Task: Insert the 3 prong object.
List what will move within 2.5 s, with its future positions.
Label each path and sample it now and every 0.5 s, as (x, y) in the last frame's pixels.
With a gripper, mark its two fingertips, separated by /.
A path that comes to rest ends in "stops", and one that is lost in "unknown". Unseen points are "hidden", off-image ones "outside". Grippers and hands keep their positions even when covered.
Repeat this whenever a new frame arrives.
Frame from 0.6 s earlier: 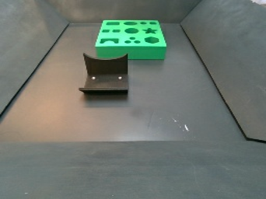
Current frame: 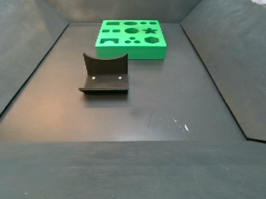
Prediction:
orange three-prong object: hidden hidden (138, 15) (136, 21) (133, 27) (134, 36)
robot gripper: outside outside (128, 10)/(149, 17) (126, 16)/(146, 23) (124, 22)/(145, 29) (124, 32)/(144, 38)

